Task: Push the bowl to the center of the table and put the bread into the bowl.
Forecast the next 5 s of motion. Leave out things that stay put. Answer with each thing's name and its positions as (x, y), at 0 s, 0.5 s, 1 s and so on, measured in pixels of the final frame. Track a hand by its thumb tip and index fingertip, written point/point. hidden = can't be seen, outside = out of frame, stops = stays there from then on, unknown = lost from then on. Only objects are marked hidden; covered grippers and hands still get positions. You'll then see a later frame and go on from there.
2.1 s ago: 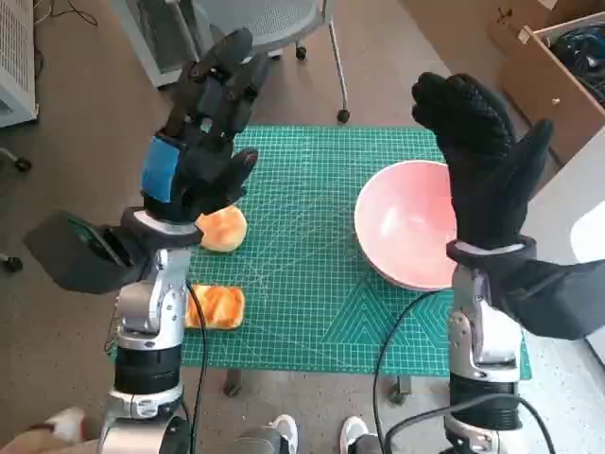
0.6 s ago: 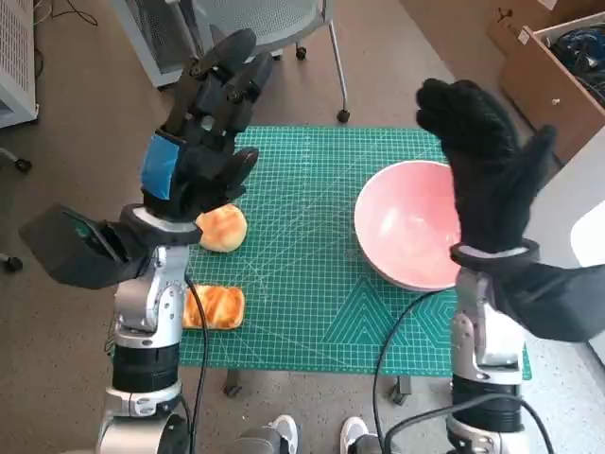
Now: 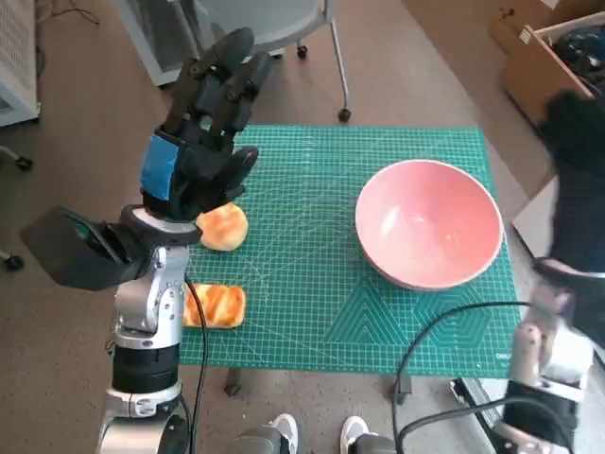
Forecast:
pink bowl: (427, 225) (427, 225) (414, 227) (399, 230) (385, 233) (365, 232) (351, 231) stops
left robot hand: (254, 150)/(266, 55) (257, 152)/(267, 58) (254, 154)/(265, 60) (251, 156)/(261, 60) (248, 158)/(258, 61) (241, 157)/(250, 62) (237, 156)/(245, 61) (237, 157)/(243, 61) (231, 160)/(236, 62) (219, 170)/(224, 69) (194, 232)/(206, 119)
right robot hand: (603, 138)/(558, 97) outside outside outside (506, 163)/(459, 152) (486, 151)/(438, 142) (466, 140)/(419, 133) (465, 133)/(418, 126) (516, 122)/(440, 95) (573, 111)/(465, 62) (564, 114)/(457, 68)

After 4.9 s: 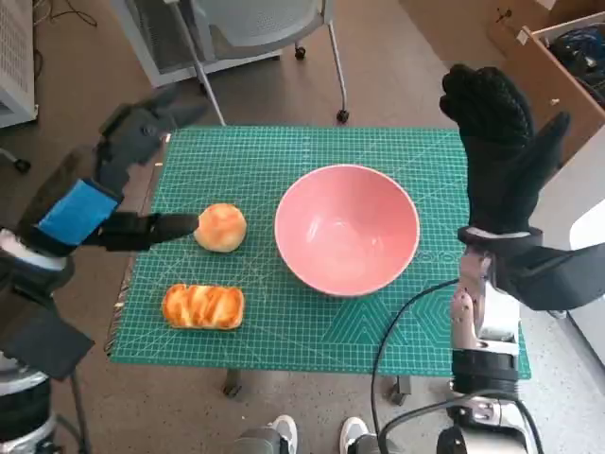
oblong bread loaf: (203, 306) (203, 306) (203, 306) (203, 306) (203, 306) (206, 309) (203, 279) (235, 223) (323, 212) (358, 224) (370, 227)
left robot hand: (196, 223)/(205, 108) (182, 287)/(214, 190) (191, 310)/(224, 224) (199, 333)/(234, 257) (208, 350)/(244, 283) (211, 331)/(245, 293) (211, 306)/(247, 262) (244, 255)/(281, 202) (327, 247)/(367, 195) (356, 258)/(402, 207) (349, 259)/(398, 191)
right robot hand: (565, 115)/(458, 68) (555, 106)/(448, 66) (553, 105)/(446, 66) (551, 104)/(443, 65) (547, 104)/(441, 65) (551, 104)/(441, 64) (551, 108)/(443, 68) (534, 116)/(435, 78) (528, 116)/(428, 79) (527, 121)/(428, 87) (528, 124)/(433, 88)

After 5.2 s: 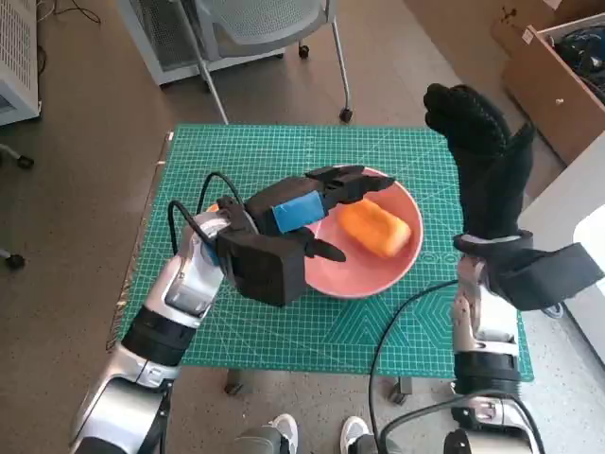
oblong bread loaf: (374, 227) (351, 241) (335, 250) (345, 245) (356, 239) stops
round bread bun: (221, 227) (221, 227) (221, 227) (221, 227) (221, 227) (221, 227) (221, 227) (222, 222) (235, 201) (265, 186) (302, 198)
left robot hand: (344, 257)/(393, 181) (292, 228)/(327, 137) (249, 207)/(272, 107) (244, 221)/(265, 132) (238, 235)/(258, 157) (234, 240)/(252, 176) (231, 239)/(248, 191) (230, 235)/(247, 199) (239, 220)/(263, 183) (265, 212)/(296, 166) (297, 228)/(336, 177)
right robot hand: (529, 125)/(435, 88) (528, 125)/(433, 91) (527, 125)/(432, 92) (528, 124)/(432, 91) (530, 122)/(433, 89) (533, 121)/(435, 87) (538, 121)/(439, 87) (539, 122)/(441, 87) (537, 123)/(439, 89) (537, 125)/(440, 90) (541, 129)/(442, 92)

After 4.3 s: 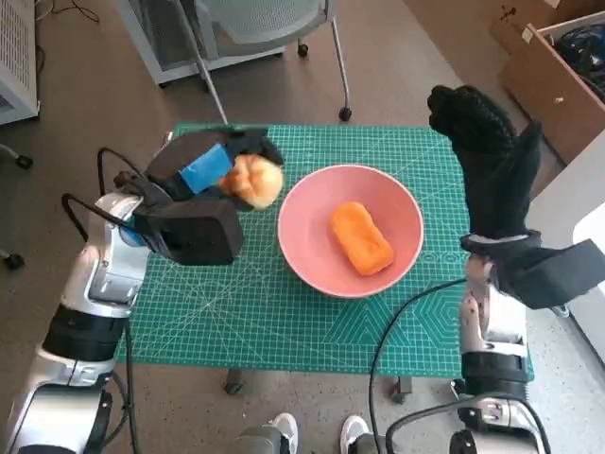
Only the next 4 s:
round bread bun: (251, 181) (287, 193) (324, 206) (351, 215) (335, 258) (323, 249) stops
left robot hand: (251, 206)/(281, 162) (284, 221)/(320, 173) (317, 237)/(359, 184) (340, 241)/(386, 174) (353, 226)/(372, 123) (318, 171)/(315, 70) (303, 159)/(298, 60) (288, 146)/(281, 50) (273, 133)/(265, 40)
right robot hand: (536, 123)/(439, 90) (540, 127)/(441, 91) (543, 131)/(444, 93) (549, 133)/(448, 94) (554, 131)/(449, 88) (567, 122)/(451, 77) (567, 117)/(450, 73) (566, 113)/(448, 68) (565, 108)/(447, 64)

